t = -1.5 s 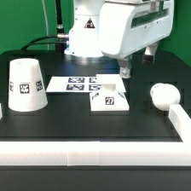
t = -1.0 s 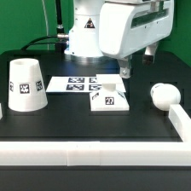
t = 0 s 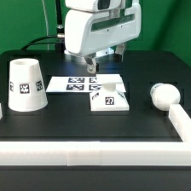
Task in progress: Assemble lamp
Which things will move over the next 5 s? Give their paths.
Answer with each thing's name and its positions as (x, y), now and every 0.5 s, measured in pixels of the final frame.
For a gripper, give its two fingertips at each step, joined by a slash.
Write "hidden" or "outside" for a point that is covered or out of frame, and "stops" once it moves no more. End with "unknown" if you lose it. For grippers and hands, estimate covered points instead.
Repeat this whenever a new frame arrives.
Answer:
white square lamp base: (109, 95) (109, 95) (109, 95) (109, 95) (109, 95) (109, 95) (118, 101) (138, 118) (161, 131) stops
gripper: (95, 71)/(116, 63) (90, 71)/(120, 67) (93, 71)/(125, 70) (92, 79)/(123, 78) (93, 84)/(123, 83) (97, 84)/(120, 83) (105, 89)/(130, 88) (124, 106)/(152, 104) (148, 121)/(180, 118) (146, 121)/(183, 118) (138, 108)/(178, 105)

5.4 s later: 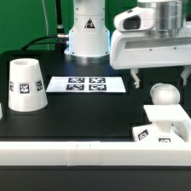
white lamp bulb: (165, 96) (165, 96) (165, 96) (165, 96) (165, 96) (165, 96) hidden hidden (162, 50) (164, 50) (166, 50)
gripper: (140, 89)/(175, 86) (148, 87)/(182, 84) (153, 84)/(186, 81) (152, 85)/(184, 83) (149, 90)/(181, 88) (150, 98)/(181, 96) (149, 101)/(178, 99) (151, 101)/(176, 99) (148, 69)/(175, 65) (151, 61)/(180, 57) (151, 61)/(182, 55)

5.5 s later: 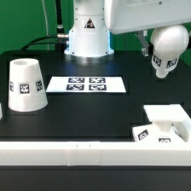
white lamp bulb: (168, 49) (168, 54) (168, 59) (168, 65) (166, 73) (165, 81) (165, 84) stops
gripper: (153, 54)/(186, 48) (152, 57)/(186, 52) (149, 57)/(183, 54) (153, 64)/(187, 61) (151, 74)/(184, 70) (151, 82)/(183, 78) (150, 86)/(182, 82) (149, 81)/(188, 76) (149, 59)/(189, 55) (151, 70)/(189, 63) (153, 74)/(189, 66)

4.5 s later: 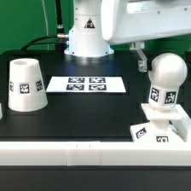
white lamp bulb: (166, 83) (166, 83) (166, 83) (166, 83) (166, 83) (167, 82) (167, 84) (167, 84) (169, 85) (171, 86) (171, 86)
gripper: (151, 70)/(189, 63) (153, 74)/(189, 66) (157, 75)/(189, 68) (151, 78)/(184, 71) (155, 77)/(182, 71) (153, 76)/(186, 71) (149, 75)/(187, 75) (151, 74)/(186, 77) (157, 73)/(183, 80) (168, 73)/(179, 82) (165, 72)/(183, 82)

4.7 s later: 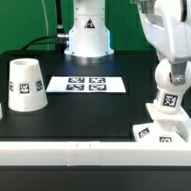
white lamp bulb: (172, 86) (170, 86) (168, 87) (166, 87) stops
gripper: (169, 73)/(178, 82) (165, 75)/(189, 82) (155, 77)/outside (148, 76)/outside (148, 79)/outside (160, 80)/outside (164, 82)/(184, 72) (172, 84)/(171, 73) (180, 85)/(160, 74) (176, 84)/(159, 75) (169, 84)/(162, 75)

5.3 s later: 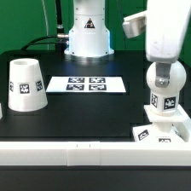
gripper: (163, 84)/(166, 75) (156, 83)/(175, 76) (149, 81)/(180, 77) (146, 79)/(181, 78) (146, 77)/(184, 80) (153, 76)/(184, 83) (160, 75)/(181, 84) (161, 74)/(181, 86) (152, 74)/(189, 83) (148, 77)/outside (147, 81)/outside

